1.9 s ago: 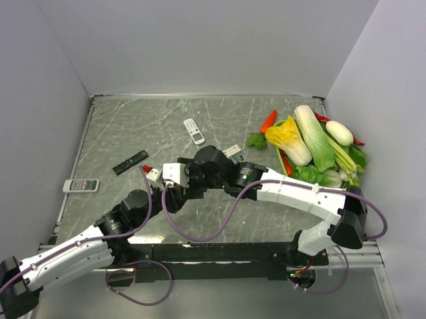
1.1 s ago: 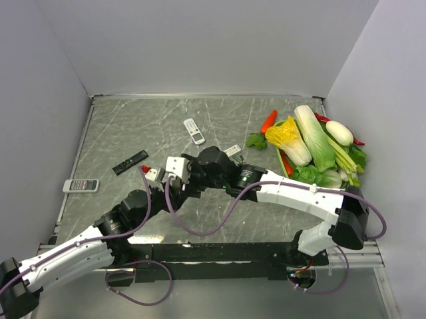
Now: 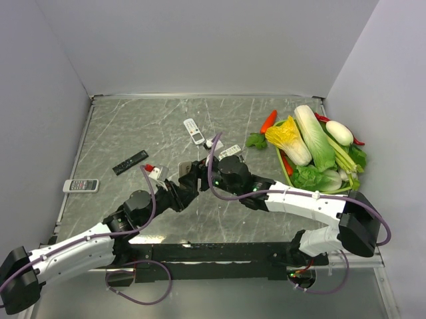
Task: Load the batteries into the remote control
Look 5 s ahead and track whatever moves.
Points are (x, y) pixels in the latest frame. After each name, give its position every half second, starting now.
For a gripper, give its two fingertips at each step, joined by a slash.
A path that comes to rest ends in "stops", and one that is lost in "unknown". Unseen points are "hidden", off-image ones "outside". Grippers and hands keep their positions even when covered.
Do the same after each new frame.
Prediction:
beige remote control: (186, 177) (202, 183) (213, 200) (215, 207) stops
beige battery cover: (186, 170) (198, 177) hidden hidden (207, 209) stops
robot's left gripper: (194, 190)/(197, 191) (189, 189)/(201, 195) (168, 190)/(180, 186) (164, 199)/(177, 192) (173, 201)/(186, 195) (196, 197)/(208, 194) (202, 203)/(210, 202) (199, 206)/(205, 206) stops
robot's right gripper: (180, 178)/(190, 172) (193, 179)/(201, 171) (204, 202)/(206, 192) (209, 216)/(208, 204) (214, 206)/(224, 191) (224, 210)/(236, 209) (222, 207)/(231, 208) stops

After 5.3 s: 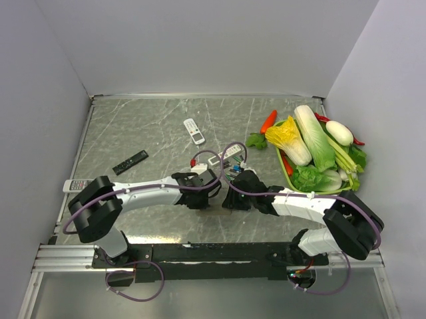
beige remote control: (215, 211) (215, 211) (213, 211) (209, 211) (212, 211) (211, 211) (208, 209) (201, 206) (195, 197) (192, 191) (191, 188)
beige battery cover: (207, 210) (206, 210) (206, 210) hidden hidden (189, 186) (188, 186) (188, 186) hidden hidden hidden
robot's left gripper: (202, 207)/(203, 207) (203, 207)/(203, 207) (205, 205)/(205, 205) (220, 192)/(221, 191) (178, 190)/(195, 184) (166, 208)/(181, 200) (168, 206)/(180, 197) (179, 195)/(186, 187) (176, 184)/(180, 180) (178, 186)/(185, 182) (175, 175)/(178, 177)
robot's right gripper: (223, 206)/(229, 207) (223, 206)/(229, 207) (223, 204)/(229, 205) (217, 205)/(224, 205) (217, 200)/(231, 197) (213, 215)/(227, 200) (211, 223)/(216, 213) (203, 218)/(210, 210) (189, 209)/(197, 202) (191, 201)/(199, 194) (187, 207)/(194, 199)

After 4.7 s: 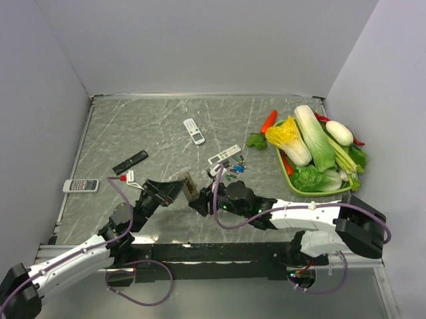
beige remote control: (191, 189) (190, 188) (196, 184) (196, 184) (194, 188) (194, 193) (195, 193) (194, 189) (196, 188) (195, 184) (194, 180)
robot's left gripper: (181, 182)/(186, 179) (174, 174)/(177, 177) (190, 184)/(196, 186) (198, 188)/(200, 189) (193, 189)/(194, 190) (195, 195)/(197, 196) (194, 195)/(200, 198) (197, 198)/(200, 199) (196, 194)/(198, 195) (195, 189)/(197, 189) (196, 188)/(198, 189)
robot's right gripper: (189, 203)/(197, 196) (190, 203)/(196, 194) (194, 194)/(203, 187) (195, 197)/(204, 190) (192, 186)/(207, 173) (180, 185)/(195, 176) (183, 183)/(193, 178) (184, 181)/(194, 176) (212, 165)/(225, 160) (215, 178)/(224, 174) (198, 184)/(205, 179)

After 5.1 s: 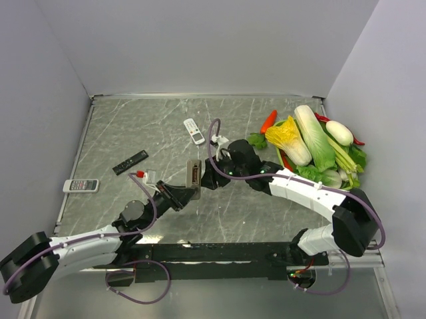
green battery: hidden hidden hidden hidden hidden hidden (212, 167) (202, 169) (195, 171) stops
robot's left gripper: (196, 188)/(198, 188) (197, 189)/(199, 190) (189, 184)/(190, 185) (191, 186)/(192, 186) (191, 185)/(192, 186) (192, 185)/(193, 186) (194, 187)/(195, 187) (198, 189)/(199, 189) (197, 184)/(197, 183) (195, 182)/(195, 181) (197, 185)/(198, 184)
robot's right gripper: (198, 184)/(205, 179) (205, 180)/(212, 175) (224, 181)/(227, 179) (227, 179)/(230, 178) (227, 180)/(229, 179) (230, 179)/(230, 179) (215, 173)/(215, 173) (206, 175)/(206, 175) (200, 176)/(200, 176) (198, 178)/(198, 178) (196, 178)/(196, 178)

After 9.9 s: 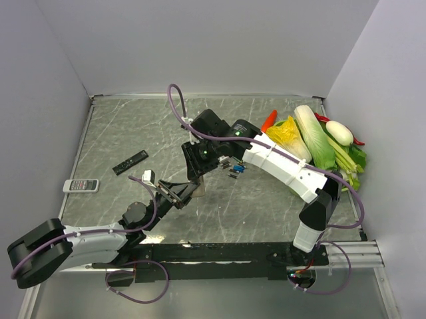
robot's right gripper: (189, 178)/(196, 175) (189, 175)/(196, 171) (197, 177)/(203, 169) (193, 177)/(196, 167) (186, 179)/(189, 167) (185, 175)/(187, 166) (184, 175)/(186, 169) (185, 176)/(186, 173) (187, 177)/(187, 176) (188, 180)/(188, 180) (188, 182)/(188, 182)

